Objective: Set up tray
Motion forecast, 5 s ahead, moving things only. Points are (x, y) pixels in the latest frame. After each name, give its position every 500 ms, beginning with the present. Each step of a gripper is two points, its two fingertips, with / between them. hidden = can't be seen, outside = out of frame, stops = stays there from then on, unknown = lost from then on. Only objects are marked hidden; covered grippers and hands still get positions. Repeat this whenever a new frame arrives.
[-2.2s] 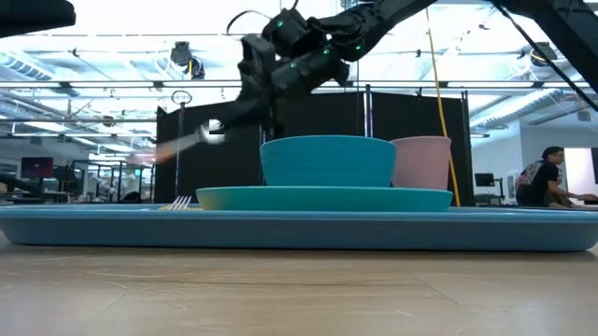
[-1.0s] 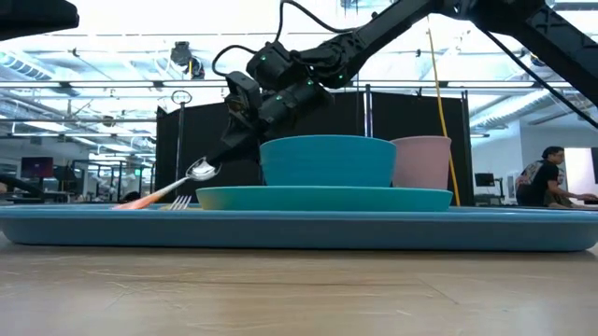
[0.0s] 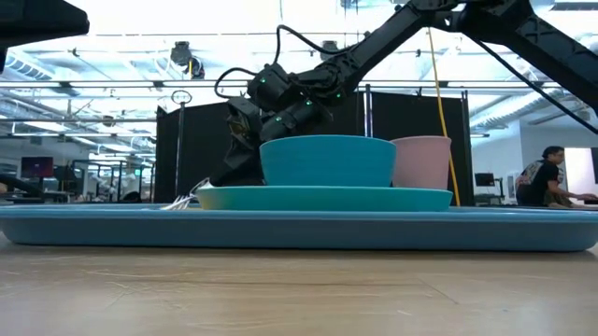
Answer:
robot's left gripper: (84, 24)/(81, 18) (84, 25)/(81, 18) (84, 26)/(81, 20) (84, 26)/(81, 20) (84, 29)/(81, 23) (84, 30)/(81, 24) (78, 30)/(74, 22) (112, 49)/(109, 41) (182, 57)/(183, 52) (175, 144)/(180, 143) (142, 186)/(144, 191)
robot's right gripper: (212, 187)/(212, 187) (210, 187)/(210, 187) (206, 183)/(206, 183) (205, 182)/(206, 185) (204, 181)/(207, 186) (193, 168)/(197, 175) (170, 128)/(173, 135) (157, 52)/(161, 60) (242, 36)/(238, 47) (316, 55)/(307, 65) (319, 62)/(310, 72)

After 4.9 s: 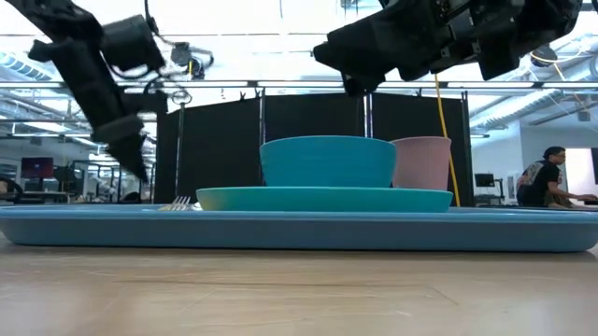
robot's left gripper: (149, 178)/(152, 182) (146, 176)/(145, 183) (150, 182)/(145, 189) (157, 185)/(151, 190) (161, 193)/(154, 198) (156, 204)/(149, 209) (157, 219)/(149, 225) (156, 221)/(152, 225) (160, 219)/(159, 221) (165, 193)/(165, 195) (173, 172)/(174, 173)
robot's right gripper: (320, 62)/(310, 72) (320, 64)/(310, 75) (326, 80)/(316, 90) (342, 96)/(332, 106) (350, 103)/(339, 114) (350, 103)/(340, 114) (350, 104)/(340, 115) (346, 125)/(337, 135) stops

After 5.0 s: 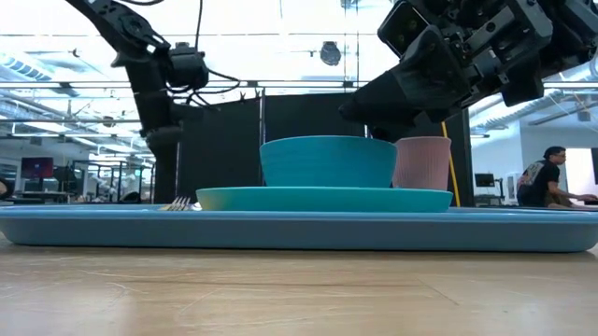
robot's left gripper: (173, 172)/(174, 173) (182, 183)/(180, 188) (174, 204)/(168, 213) (177, 198)/(172, 205) (176, 199)/(173, 204) (180, 197)/(180, 200) (182, 210)/(182, 210) (163, 210)/(163, 210) (170, 177)/(170, 178) (168, 178)/(166, 180) (162, 195)/(154, 198)
robot's right gripper: (344, 121)/(336, 131) (342, 114)/(333, 125) (343, 117)/(334, 127) (344, 117)/(335, 127) (344, 127)/(335, 136) (343, 137)/(334, 146) (340, 129)/(331, 138) (340, 129)/(331, 138) (340, 129)/(331, 138) (342, 133)/(333, 142) (343, 133)/(334, 142)

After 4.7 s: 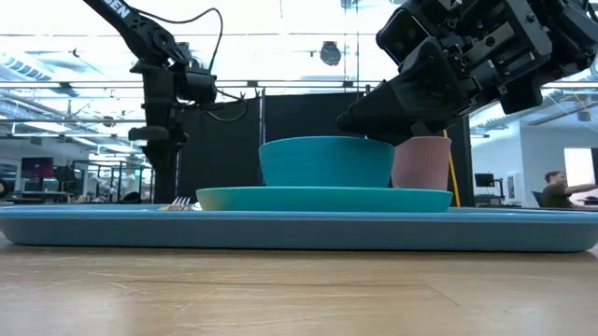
knife with yellow handle: hidden hidden hidden hidden hidden hidden (168, 202) (169, 191) (177, 176) (183, 174) (187, 173)
robot's left gripper: (167, 181)/(163, 182) (163, 197)/(155, 201) (160, 203)/(150, 208) (173, 203)/(163, 208) (169, 216)/(158, 221) (164, 221)/(161, 222) (163, 216)/(162, 217) (165, 191)/(166, 192) (174, 174)/(176, 173) (179, 187)/(183, 185) (193, 177)/(198, 174)
robot's right gripper: (342, 133)/(333, 142) (344, 135)/(335, 144) (346, 139)/(336, 148) (346, 139)/(336, 148) (345, 138)/(336, 147) (345, 139)/(336, 148) (344, 133)/(334, 143) (341, 128)/(332, 137) (341, 127)/(332, 137) (343, 120)/(333, 131) (345, 119)/(335, 130)

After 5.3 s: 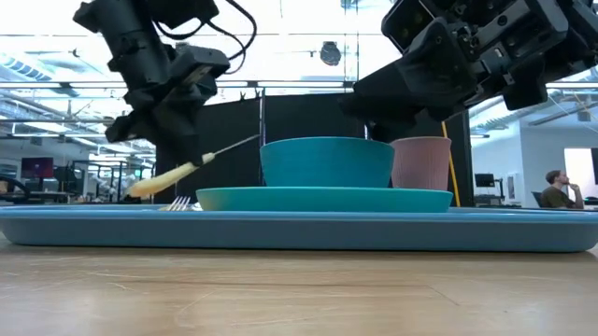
knife with yellow handle: (190, 166) (199, 133) (232, 74) (256, 75) (261, 67) (262, 68) (263, 69) (268, 74) (264, 73) (249, 74) (211, 103)
blue bowl: (327, 167) (327, 167) (327, 167) (327, 167) (327, 167) (327, 167) (327, 167) (337, 168) stops
robot's left gripper: (196, 170)/(200, 167) (208, 123)/(212, 120) (239, 76)/(243, 74) (262, 79)/(267, 77) (261, 72)/(266, 70) (261, 72)/(266, 71) (262, 73)/(266, 71) (264, 73)/(265, 72) (258, 51)/(260, 50) (210, 9)/(210, 9) outside
robot's right gripper: (345, 114)/(335, 125) (331, 32)/(322, 48) outside/(289, 23) outside/(283, 13) (278, 7)/(293, 28) (275, 4)/(289, 26) (276, 12)/(282, 23) (275, 19)/(275, 20) (268, 10)/(268, 10) (242, 28)/(242, 28) (206, 59)/(206, 59)

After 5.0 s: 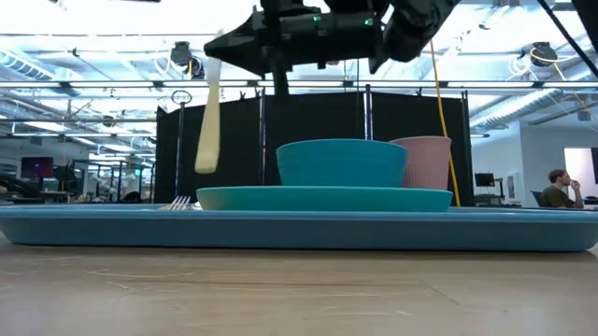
knife with yellow handle: (211, 103) (196, 118) (182, 139) (187, 157) (185, 171) (180, 169) (163, 158) (172, 166) (179, 175) (187, 185) (189, 188)
robot's left gripper: outside (93, 20)/(93, 19) outside outside outside outside outside outside stops
robot's right gripper: (206, 59)/(206, 59) (207, 65)/(207, 65) (185, 97)/(185, 97) (189, 116)/(189, 116) (184, 146)/(184, 146) (179, 132)/(179, 132) (172, 112)/(172, 112) (180, 139)/(180, 139) (193, 159)/(193, 159) (201, 173)/(203, 174) (201, 173)/(204, 176)

